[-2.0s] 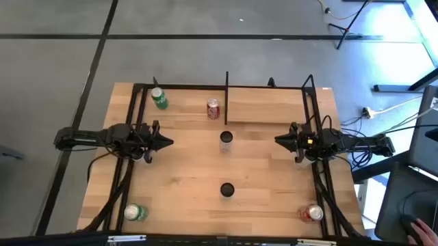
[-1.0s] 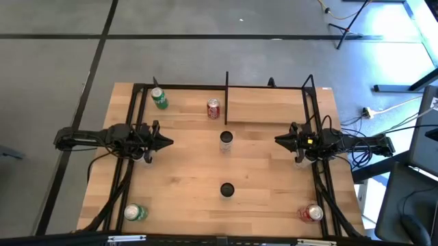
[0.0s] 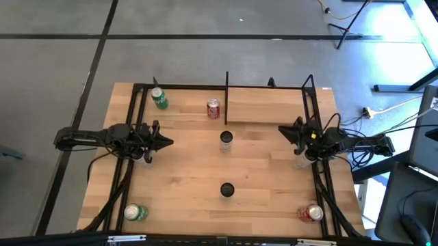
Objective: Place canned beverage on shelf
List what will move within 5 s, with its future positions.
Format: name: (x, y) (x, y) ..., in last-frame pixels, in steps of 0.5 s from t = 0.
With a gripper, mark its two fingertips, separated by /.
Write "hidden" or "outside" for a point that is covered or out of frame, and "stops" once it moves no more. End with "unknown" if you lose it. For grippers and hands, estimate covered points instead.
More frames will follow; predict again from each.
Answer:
clear bottle with black cap: (226, 142) (226, 142) (226, 142) (226, 142) (226, 142) (228, 140) (238, 132) (248, 124) (261, 114) (282, 101) (290, 99)
robot's left gripper: (173, 142)/(173, 143) (167, 126)/(167, 126) (170, 120)/(170, 120) (176, 122)/(176, 122) (176, 124)/(176, 124) (176, 124)/(176, 124) (176, 124)/(176, 124) (176, 123)/(176, 124) (176, 121)/(176, 122) stops
robot's right gripper: (279, 128)/(279, 127) (285, 115)/(285, 115) (275, 115)/(275, 114) (240, 124)/(243, 118) (221, 141)/(227, 125) (221, 145)/(227, 131) (222, 142)/(225, 133) (233, 134)/(236, 125) (258, 113)/(263, 104) (280, 97)/(287, 90) (289, 94)/(295, 89)

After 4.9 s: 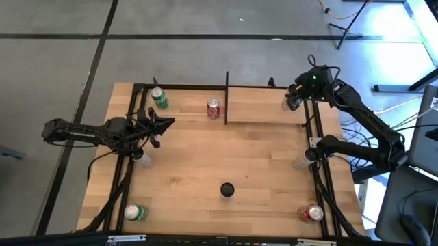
robot's left gripper: (175, 119)/(175, 120) (175, 119)/(175, 120) (175, 118)/(175, 119) (175, 118)/(175, 119) (175, 119)/(175, 119) (175, 119)/(175, 119) (175, 118)/(175, 118) (176, 116)/(177, 123) (184, 131)/(183, 139) (194, 137)/(193, 145) (211, 167)/(210, 177)
robot's right gripper: (287, 94)/(294, 88) (292, 95)/(299, 90) (292, 94)/(299, 89) (291, 95)/(298, 90) (289, 95)/(296, 90) (287, 97)/(299, 88) (291, 86)/(303, 77) (263, 99)/(270, 86) (240, 141)/(243, 129) (251, 163)/(252, 149) (253, 180)/(251, 164)

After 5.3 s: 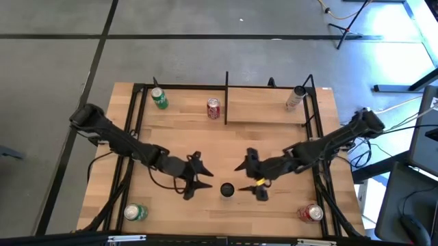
clear bottle with black cap: (227, 191) (227, 191) (227, 191) (227, 191) (230, 187) (246, 162) (272, 127) (292, 113) (298, 109) stops
robot's left gripper: (213, 177)/(212, 186) (213, 181)/(212, 190) (213, 181)/(212, 190) (213, 180)/(212, 190) (213, 180)/(212, 189) (206, 164)/(206, 173) (207, 154)/(208, 164) (208, 149)/(209, 158) stops
robot's right gripper: (238, 190)/(235, 172) (226, 200)/(223, 184) (226, 195)/(224, 178) (227, 199)/(224, 183) (227, 194)/(226, 184) (243, 167)/(242, 156) (273, 126)/(275, 116) (290, 115)/(293, 107) (291, 110)/(295, 102) (293, 108)/(299, 99) (293, 108)/(298, 99)

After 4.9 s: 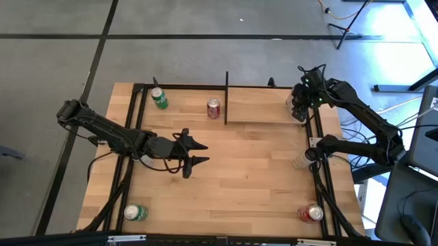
robot's left gripper: (208, 149)/(209, 158) (208, 150)/(209, 158) (208, 150)/(209, 158) (212, 135)/(213, 144) (207, 111)/(210, 121) (205, 94)/(209, 103) (205, 89)/(212, 97) (203, 90)/(211, 100) (208, 96)/(213, 107) (212, 99)/(215, 111) (212, 101)/(215, 112)
robot's right gripper: (293, 108)/(298, 99) (295, 109)/(302, 99) (297, 102)/(304, 91) (277, 100)/(283, 89) (262, 104)/(268, 95) (253, 104)/(259, 94) stops

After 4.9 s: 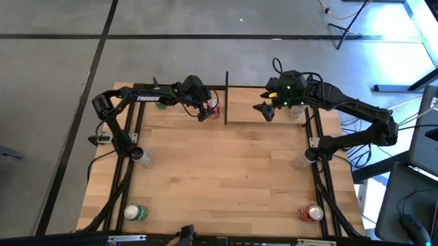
red soda can: (214, 109) (213, 109) (211, 115) (220, 129) (230, 144) (231, 147) stops
robot's left gripper: (212, 101)/(215, 112) (211, 102)/(214, 111) (208, 106)/(211, 115) (217, 124)/(220, 133) (228, 137)/(232, 146) (229, 138)/(233, 150) (231, 137)/(235, 150) (203, 140)/(205, 153) (189, 143)/(191, 157) stops
robot's right gripper: (254, 106)/(261, 97) (254, 107)/(261, 97) (254, 111)/(259, 100) (252, 130)/(253, 117) (250, 135)/(250, 122) (251, 136)/(251, 124) (249, 139)/(248, 126) (232, 149)/(232, 137) (226, 150)/(228, 139) stops

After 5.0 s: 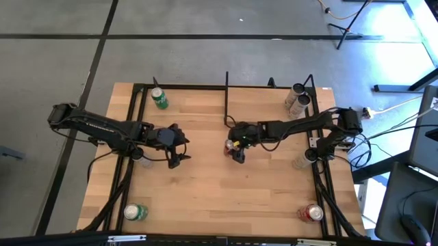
red soda can: (231, 148) (237, 138) (263, 107) (271, 100) (273, 100) stops
robot's left gripper: (190, 143)/(191, 157) (190, 143)/(192, 156) (195, 139)/(197, 153) (194, 137)/(198, 149) stops
robot's right gripper: (227, 152)/(230, 139) (234, 141)/(236, 131) (258, 109)/(263, 100) (267, 102)/(272, 93) (268, 101)/(273, 93) (268, 102)/(274, 91) (270, 100)/(276, 90) stops

